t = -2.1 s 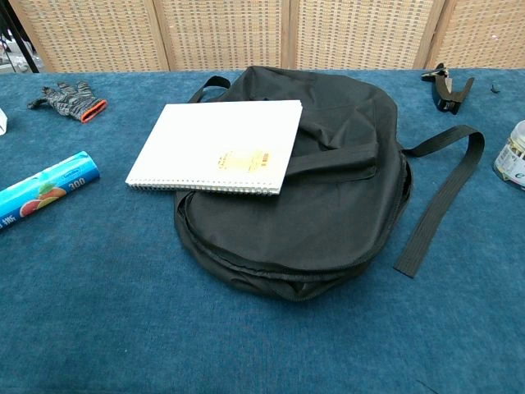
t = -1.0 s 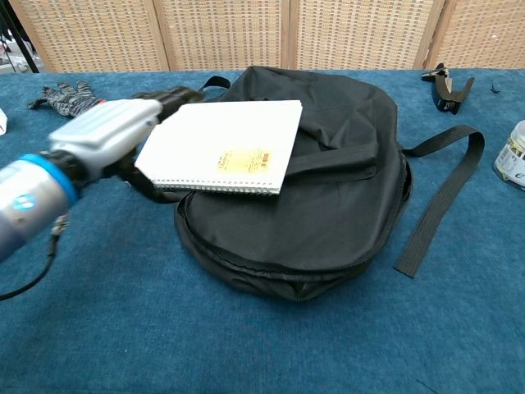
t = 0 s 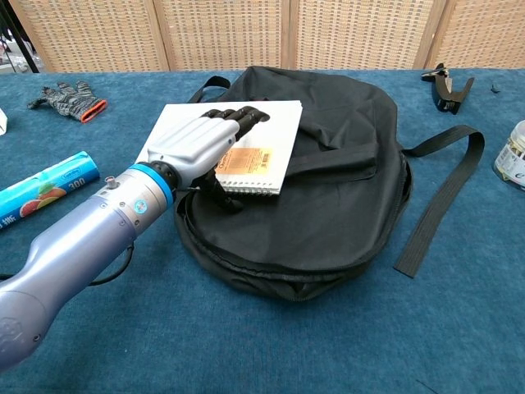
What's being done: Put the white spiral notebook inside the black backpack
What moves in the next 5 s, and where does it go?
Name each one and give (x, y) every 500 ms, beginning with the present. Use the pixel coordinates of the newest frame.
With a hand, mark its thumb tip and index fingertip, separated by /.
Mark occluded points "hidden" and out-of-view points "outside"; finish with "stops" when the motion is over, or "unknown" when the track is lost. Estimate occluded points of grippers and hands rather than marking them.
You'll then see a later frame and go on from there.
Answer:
white spiral notebook: (219, 144) (217, 135) (209, 124) (188, 107) (172, 80) (171, 67) (165, 63) (156, 61) (146, 60) (136, 59) (119, 52)
left robot hand: (243, 207)/(269, 117) (231, 180)/(266, 104) (213, 156)/(242, 106) (187, 121)/(205, 89) (173, 77)/(188, 43) (172, 43)/(180, 12) (165, 36)/(171, 6) (154, 31)/(159, 1) (142, 32)/(147, 1) (127, 34)/(132, 1) (100, 22)/(105, 0)
right robot hand: outside outside outside outside (523, 230)/(503, 116) (476, 282)/(388, 181) (386, 286)/(315, 207) (372, 280)/(318, 225) (353, 253)/(323, 224) (345, 215)/(328, 201) (342, 162)/(332, 143)

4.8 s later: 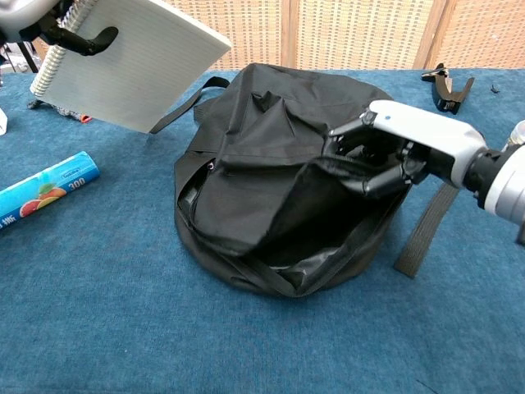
white spiral notebook: (129, 57) (105, 46) (82, 42) (59, 48) (135, 80) (242, 161) (243, 210) (265, 234) (291, 229) (294, 206) (298, 191)
black backpack: (292, 177) (294, 176) (295, 174) (295, 172) (295, 171) (296, 167) (296, 166) (294, 165) (292, 162) stops
left robot hand: (116, 31)/(121, 0) (76, 9)/(82, 0) outside outside (18, 26)/(45, 0) (182, 130)/(202, 110) (183, 193)/(206, 177) (215, 236)/(239, 223) (252, 246)/(274, 236) (259, 227)/(277, 215) (261, 211)/(276, 199)
right robot hand: (342, 184)/(327, 164) (341, 128)/(338, 110) (347, 101)/(345, 88) (351, 83)/(350, 72) (348, 81)/(349, 71) (359, 73)/(358, 62) (356, 72)/(355, 61) (349, 71)/(350, 59) (344, 69)/(347, 55) (345, 77)/(348, 61) (350, 79)/(353, 62)

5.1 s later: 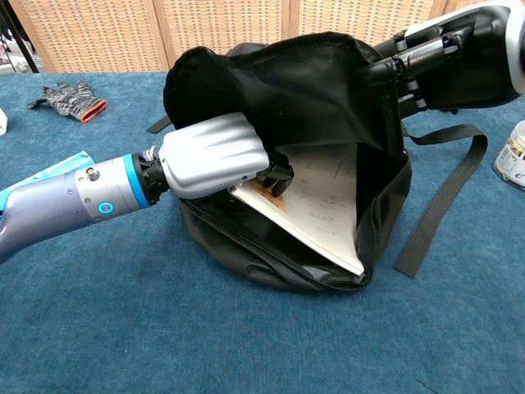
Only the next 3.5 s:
white spiral notebook: (299, 188) (305, 180) (299, 167) (296, 175) (297, 176) (297, 176) (297, 176) hidden
black backpack: (291, 158) (291, 150) (291, 145) (298, 151) (305, 157) (305, 168) (303, 175) (302, 176)
left robot hand: (261, 208)/(276, 195) (265, 205)/(280, 197) (259, 190)/(276, 184) (229, 206)/(304, 147) (218, 197)/(277, 117) (169, 130)/(212, 46) (101, 84)/(131, 8) (30, 84)/(53, 0)
right robot hand: (351, 79)/(354, 62) (353, 58)/(358, 43) (358, 46)/(363, 30) (369, 55)/(372, 39) (381, 62)/(381, 49) (377, 99)/(369, 85) (372, 171)/(339, 137) (416, 227)/(371, 140)

